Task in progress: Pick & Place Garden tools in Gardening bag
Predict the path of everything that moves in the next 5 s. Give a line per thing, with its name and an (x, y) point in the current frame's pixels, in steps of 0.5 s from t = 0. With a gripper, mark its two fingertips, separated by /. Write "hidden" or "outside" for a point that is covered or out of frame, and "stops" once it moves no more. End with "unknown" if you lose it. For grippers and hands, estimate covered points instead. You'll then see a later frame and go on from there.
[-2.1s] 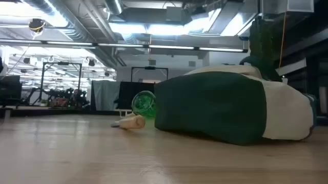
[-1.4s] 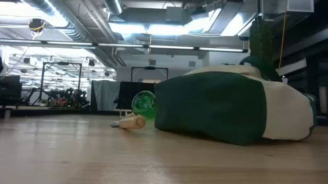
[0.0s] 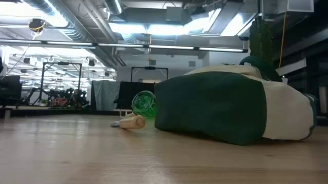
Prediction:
robot's right gripper: outside outside outside outside (263, 16)/(262, 16) (233, 29)/(233, 30) (240, 33)/(240, 34) (233, 47)/(233, 48) (217, 62)/(217, 63) (202, 51)/(202, 51) (229, 39)/(229, 43)

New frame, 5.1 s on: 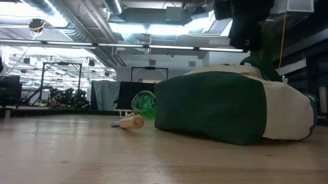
green and cream canvas gardening bag: (235, 103) (235, 103) (235, 103) (237, 103) (239, 102) (241, 102) (243, 102) (244, 102) (244, 101) (260, 97) (281, 92)
wooden-handled trowel: (128, 122) (128, 122) (128, 122) (127, 122) (126, 122) (123, 122) (121, 122) stops
robot's right gripper: (232, 39)/(233, 46) (237, 44)/(246, 73) (226, 63)/(237, 93) (225, 57)/(230, 94) (226, 48)/(229, 88) (232, 59)/(233, 96) (230, 68)/(234, 103) (226, 57)/(222, 97) (211, 63)/(211, 64) (261, 53)/(261, 53) (278, 43)/(278, 43)

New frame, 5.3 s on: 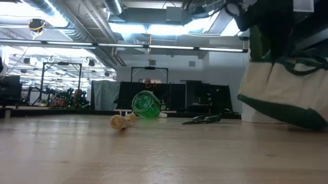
green and cream canvas gardening bag: (293, 89) (280, 92) (274, 93) stops
robot's right gripper: (276, 60)/(276, 60) (254, 74)/(254, 74) (246, 72)/(245, 74) (258, 59)/(255, 65) (274, 33)/(264, 41) (273, 4)/(262, 16) outside/(254, 13) outside/(257, 12) outside/(263, 10) outside outside

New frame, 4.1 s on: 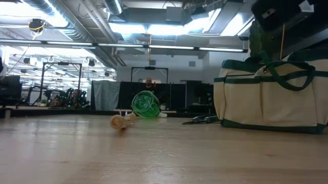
wooden-handled hand rake: (127, 116) (127, 116) (127, 116) (127, 116) (127, 116) (127, 116) (127, 116) (126, 116) (125, 116) (130, 116) (137, 93)
robot's left gripper: outside outside outside outside (149, 24)/(150, 18) (145, 73)/(148, 67) (126, 101)/(135, 98) (119, 123)/(129, 123) (113, 121)/(120, 123) (111, 125)/(113, 125) (123, 98)/(124, 98)
robot's right gripper: outside/(270, 3) outside outside (257, 2)/(243, 11) (238, 21)/(234, 26) (239, 24)/(234, 28) (239, 24)/(234, 28) (239, 25)/(234, 30) (239, 26)/(235, 30) (239, 26)/(234, 30) (240, 22)/(235, 28)

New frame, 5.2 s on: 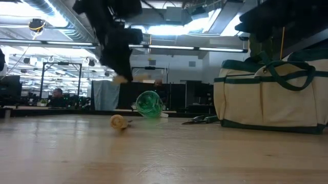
green and cream canvas gardening bag: (274, 93) (274, 93) (278, 93) (283, 93) (280, 92) (249, 90) (215, 86) (211, 88) (214, 91) stops
wooden-handled hand rake: (140, 77) (159, 38) (165, 27) (167, 23) (169, 20) (169, 19) (169, 18) (170, 17) (171, 10) (170, 3) (174, 4)
green-handled pruning shears: (202, 120) (202, 120) (202, 120) (202, 120) (202, 120) (195, 120) (181, 119) (177, 119) stops
robot's left gripper: (129, 80)/(130, 79) (149, 48)/(149, 47) (162, 34)/(161, 32) (163, 32)/(162, 30) (163, 32)/(163, 30) (163, 31)/(163, 29) (163, 29)/(162, 27) (163, 29)/(162, 27) (168, 20)/(168, 18) (174, 2)/outside outside
robot's right gripper: (241, 19)/(236, 27) (292, 16)/(284, 31) outside outside outside (286, 87)/(282, 86) (244, 78)/(244, 78) (241, 59)/(236, 62) (252, 18)/(243, 25) (258, 3)/(249, 11) (257, 4)/(249, 12)

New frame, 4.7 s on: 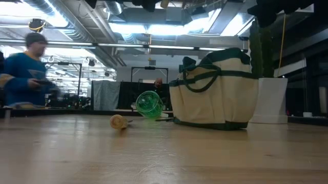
green and cream canvas gardening bag: (214, 91) (214, 91) (214, 91) (214, 91) (214, 91) (214, 91) (214, 91) (214, 91) (214, 91) (214, 90) (222, 90)
wooden-handled hand rake: (168, 1) (179, 6) (189, 11) (198, 20) (198, 43) (200, 46) (201, 49) (201, 52) hidden hidden hidden
robot's left gripper: outside outside (197, 9)/(195, 9) (195, 36)/(195, 37) (192, 48)/(191, 52) (192, 48)/(190, 53) (193, 47)/(192, 52) (195, 43)/(191, 54) (198, 34)/(195, 47) (192, 37)/(190, 49) (170, 37)/(170, 40)

